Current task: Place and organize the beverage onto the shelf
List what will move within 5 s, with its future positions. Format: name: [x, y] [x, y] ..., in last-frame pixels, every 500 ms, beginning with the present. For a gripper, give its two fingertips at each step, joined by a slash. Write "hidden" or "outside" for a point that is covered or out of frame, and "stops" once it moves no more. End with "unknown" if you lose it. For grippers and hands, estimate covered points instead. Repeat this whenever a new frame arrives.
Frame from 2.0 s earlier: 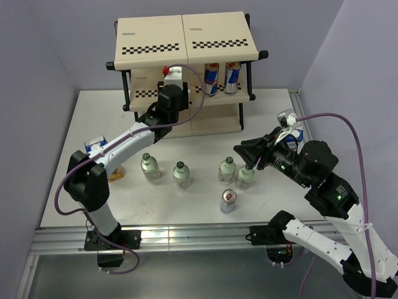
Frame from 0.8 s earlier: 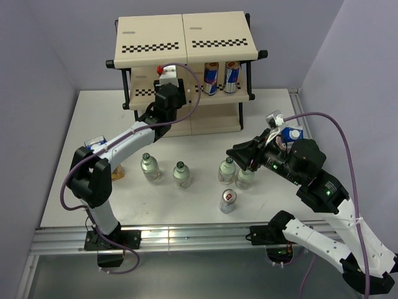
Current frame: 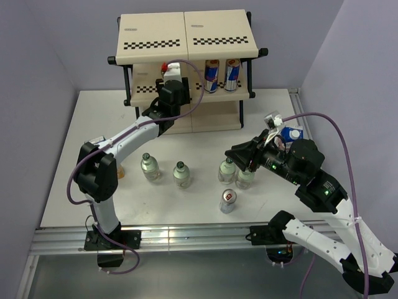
silver drink can: [228, 201] [228, 201] [228, 201] [228, 201] [228, 201] [228, 201] [228, 201] [228, 202] [221, 178] [226, 177] [224, 177]
robot's left gripper: [168, 91]/[184, 91] [176, 93]/[178, 93] [174, 94]/[178, 94] [162, 99]/[180, 98] [144, 107]/[168, 102] [122, 133]/[146, 127] [116, 144]/[140, 139] [123, 146]/[147, 143] [157, 147]/[177, 151] [201, 167]/[214, 189] [214, 168]/[227, 190]
robot's right gripper: [225, 151]/[231, 147] [225, 151]/[231, 147] [225, 152]/[231, 147] [223, 151]/[232, 145] [222, 160]/[235, 155] [217, 191]/[234, 183] [221, 198]/[235, 193] [223, 199]/[235, 194] [218, 175]/[232, 170] [223, 174]/[236, 167] [219, 173]/[233, 165]

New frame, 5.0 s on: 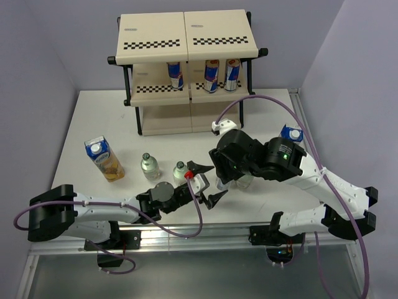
silver drink can: [224, 177] [221, 176] [221, 174] [182, 123] [157, 93] [149, 85] [148, 81] stops
robot's left gripper: [214, 167]/[227, 190] [220, 169]/[229, 183] [219, 165]/[228, 176] [185, 122]/[198, 127] [150, 97]/[163, 98] [148, 88]/[161, 90] [143, 84]/[156, 84] [144, 81]/[157, 82] [139, 80]/[159, 81] [132, 80]/[155, 80] [119, 90]/[142, 85]
robot's right gripper: [219, 173]/[232, 165] [217, 174]/[230, 165] [212, 169]/[230, 158] [245, 146]/[270, 141] [240, 149]/[263, 142] [239, 149]/[261, 139] [233, 153]/[254, 142] [231, 154]/[251, 142] [230, 154]/[250, 142] [228, 152]/[249, 141] [214, 150]/[237, 142]

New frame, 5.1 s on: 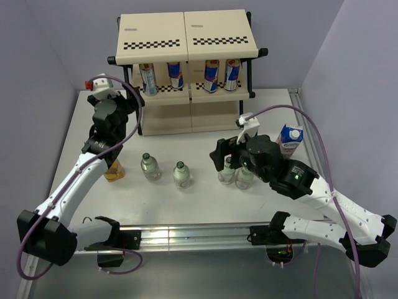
clear bottle with green cap: [182, 175] [182, 175] [182, 175] [182, 175] [182, 175] [182, 175] [182, 173] [189, 169] [199, 164] [212, 162] [211, 160]
robot's left gripper: [114, 96]/[136, 88] [117, 124]/[138, 114] [118, 145]/[140, 144] [112, 157]/[133, 160] [108, 157]/[130, 161] [110, 157]/[132, 160] [118, 155]/[139, 158] [134, 154]/[153, 157] [143, 149]/[161, 153] [182, 154]/[198, 169] [196, 152]/[209, 173]
robot's right gripper: [211, 153]/[233, 145] [192, 165]/[209, 157] [179, 168]/[195, 160] [168, 166]/[184, 156] [147, 166]/[161, 153] [161, 160]/[177, 149] [176, 165]/[183, 161] [179, 165]/[185, 160] [196, 156]/[203, 152] [210, 153]/[217, 149] [210, 151]/[218, 146]

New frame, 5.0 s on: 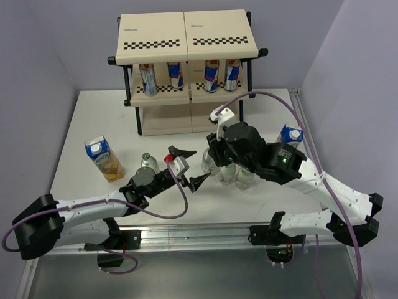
clear bottle with green cap: [211, 160] [206, 158] [203, 157] [201, 151] [200, 139] [201, 126] [202, 120] [203, 116] [204, 113] stops
robot's left gripper: [197, 152]/[210, 173] [200, 149]/[213, 167] [204, 150]/[214, 163] [197, 147]/[209, 157] [198, 129]/[213, 134] [197, 122]/[211, 126] [196, 116]/[210, 120] [198, 111]/[212, 114] [199, 108]/[212, 111] [200, 105]/[213, 108] [200, 105]/[214, 108]
robot's right gripper: [210, 151]/[217, 146] [201, 152]/[208, 146] [198, 151]/[204, 146] [202, 140]/[224, 129] [235, 133]/[261, 128] [240, 138]/[264, 132] [239, 139]/[263, 133] [238, 142]/[261, 134] [235, 144]/[256, 135] [233, 147]/[254, 136] [233, 147]/[253, 136]

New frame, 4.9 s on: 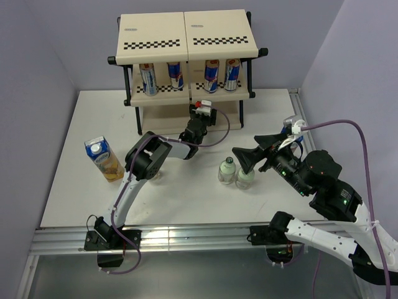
robot's left gripper: [200, 105]/[213, 108] [198, 104]/[213, 107] [195, 103]/[213, 106] [193, 106]/[212, 109] [192, 108]/[212, 110] [191, 110]/[212, 111] [196, 126]/[218, 128] [210, 151]/[231, 159] [219, 159]/[234, 166] [225, 157]/[233, 160] [221, 155]/[227, 158]
robot's right gripper: [233, 147]/[253, 136] [233, 147]/[254, 136] [233, 147]/[253, 136] [231, 146]/[252, 136] [224, 144]/[247, 137] [230, 143]/[254, 137] [247, 145]/[272, 141] [249, 153]/[273, 149] [248, 156]/[272, 152] [246, 160]/[269, 154] [248, 155]/[272, 152]

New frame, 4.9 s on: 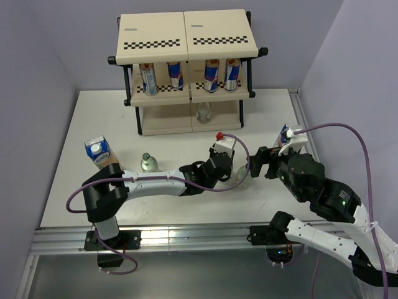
clear bottle with green cap: [228, 171] [205, 161] [179, 147] [177, 150] [178, 153] [178, 155] [185, 148] [195, 139] [205, 130] [224, 118] [225, 120]
robot's left gripper: [224, 155]/[230, 158] [203, 150]/[209, 152] [173, 129]/[181, 130] [173, 131]/[180, 135] [179, 133]/[185, 137] [180, 136]/[186, 140] [180, 135]/[186, 140] [172, 121]/[193, 137] [136, 114]/[164, 120] [119, 137]/[146, 142] [119, 138]/[146, 143]
robot's right gripper: [248, 156]/[272, 152] [241, 149]/[264, 146] [192, 163]/[205, 144] [173, 160]/[183, 140] [171, 160]/[179, 140] [169, 163]/[177, 144] [171, 164]/[178, 147] [174, 168]/[181, 153] [192, 140]/[206, 132] [216, 122]/[231, 120] [216, 123]/[231, 121]

